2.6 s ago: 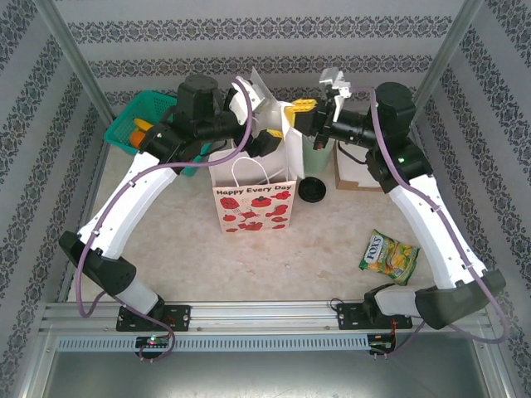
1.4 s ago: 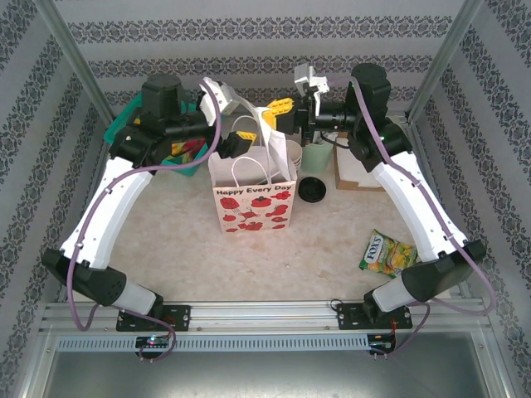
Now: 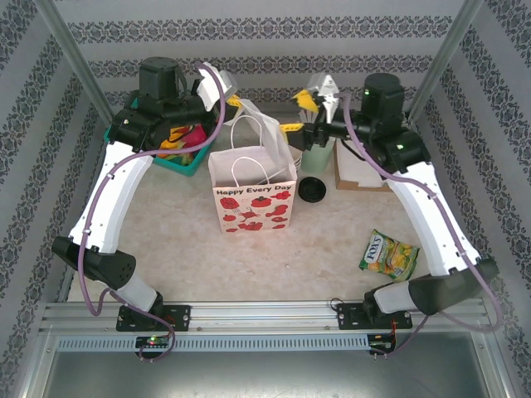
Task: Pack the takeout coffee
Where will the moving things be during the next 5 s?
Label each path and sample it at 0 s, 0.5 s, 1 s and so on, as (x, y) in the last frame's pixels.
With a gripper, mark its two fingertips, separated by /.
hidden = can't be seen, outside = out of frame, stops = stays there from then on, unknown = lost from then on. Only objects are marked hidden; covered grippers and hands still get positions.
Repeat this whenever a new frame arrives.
white paper napkin: (270, 136) (255, 134) (259, 139) (259, 144) (252, 150) (240, 154) (232, 163) (229, 170) (230, 170) (232, 181) (234, 194)
printed paper bag: (253, 187) (253, 187) (253, 187) (253, 187) (253, 187) (253, 187) (253, 187) (253, 187) (252, 195) (252, 204) (252, 207)
robot's left gripper: (241, 104)/(241, 104) (244, 102)/(244, 102) (249, 107)/(249, 107) (241, 101)/(249, 119) (162, 93)/(200, 99) (159, 144)/(192, 134) (177, 162)/(206, 149) (178, 164)/(207, 151) (179, 165)/(208, 153) (189, 170)/(213, 161) (204, 172)/(212, 169)
robot's right gripper: (280, 128)/(292, 103) (280, 129)/(296, 97) (250, 135)/(256, 100) (254, 116)/(254, 115) (246, 128)/(246, 128) (239, 131)/(240, 131) (235, 150)/(235, 150) (229, 172)/(237, 166) (227, 160)/(230, 156) (233, 174)/(233, 173) (237, 196)/(238, 194)

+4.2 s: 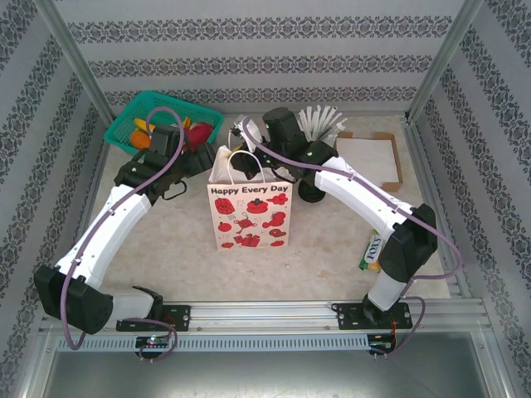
white paper napkin: (231, 169) (232, 188) (235, 197) (242, 194) (249, 192) (250, 191) (252, 189) (256, 177) (261, 166) stops
printed paper bag: (251, 201) (252, 206) (251, 208) (253, 206) (254, 205) (254, 205) (257, 204) (262, 191) (266, 178) stops
robot's left gripper: (180, 167)/(209, 155) (195, 173)/(211, 166) (207, 171)/(212, 169) (211, 167)/(211, 167) (211, 164)/(211, 164) (212, 164)/(212, 164) (213, 164)/(213, 164) (225, 146)/(225, 146) (230, 136)/(230, 136) (219, 137)/(232, 134) (137, 152)/(171, 139)
robot's right gripper: (228, 159)/(229, 159) (232, 182)/(232, 181) (236, 199)/(240, 191) (246, 177)/(256, 161) (258, 162)/(282, 145) (278, 178)/(304, 174) (291, 176)/(292, 176) (300, 159)/(301, 159) (301, 152)/(303, 153) (308, 142)/(326, 143) (360, 140)/(393, 150)

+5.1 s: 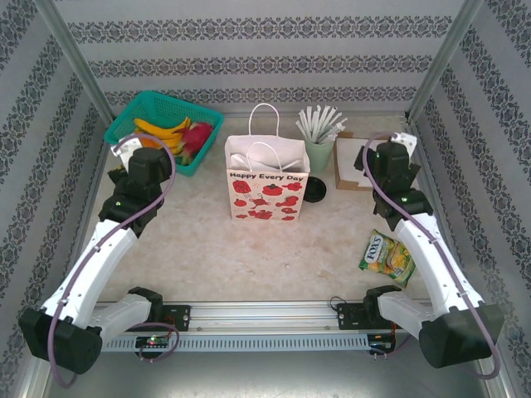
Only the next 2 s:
robot's left gripper: (125, 166)/(158, 152) (131, 204)/(160, 196) (157, 197)/(185, 196) (152, 190)/(180, 188) (152, 190)/(180, 188)
robot's right gripper: (370, 151)/(402, 163) (376, 188)/(404, 201) (362, 185)/(390, 192) (348, 180)/(377, 183) (349, 183)/(378, 186)

